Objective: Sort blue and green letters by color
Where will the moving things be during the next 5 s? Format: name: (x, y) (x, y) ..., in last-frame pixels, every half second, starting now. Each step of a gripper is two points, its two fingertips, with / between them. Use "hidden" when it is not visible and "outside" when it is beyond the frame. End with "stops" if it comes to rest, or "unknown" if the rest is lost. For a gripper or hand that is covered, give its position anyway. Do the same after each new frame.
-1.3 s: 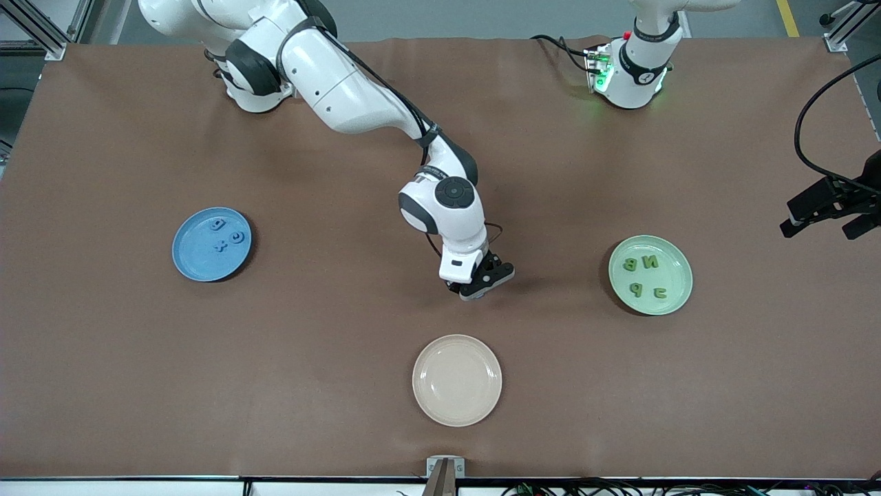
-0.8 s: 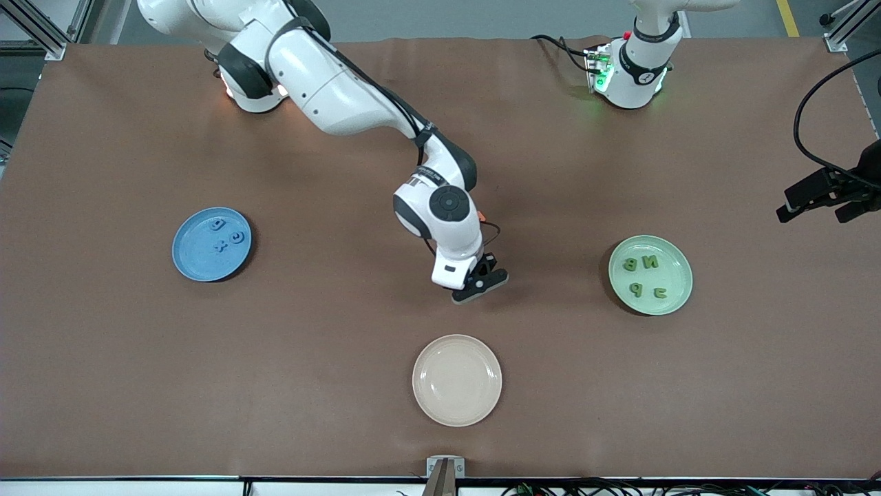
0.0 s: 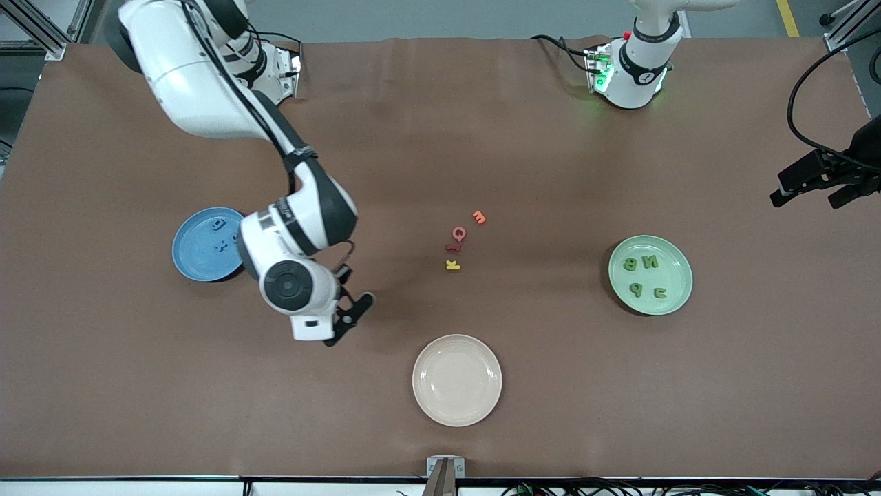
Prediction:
robot's right gripper: (328, 296)/(335, 288) (244, 276)/(251, 267) (205, 251)/(213, 239) (176, 239)/(198, 209) (146, 224)/(186, 210) (91, 215)/(139, 209) (44, 208)/(99, 203) (51, 208)/(106, 201) (49, 186)/(105, 180) (30, 150)/(89, 143) (20, 126)/(80, 118)

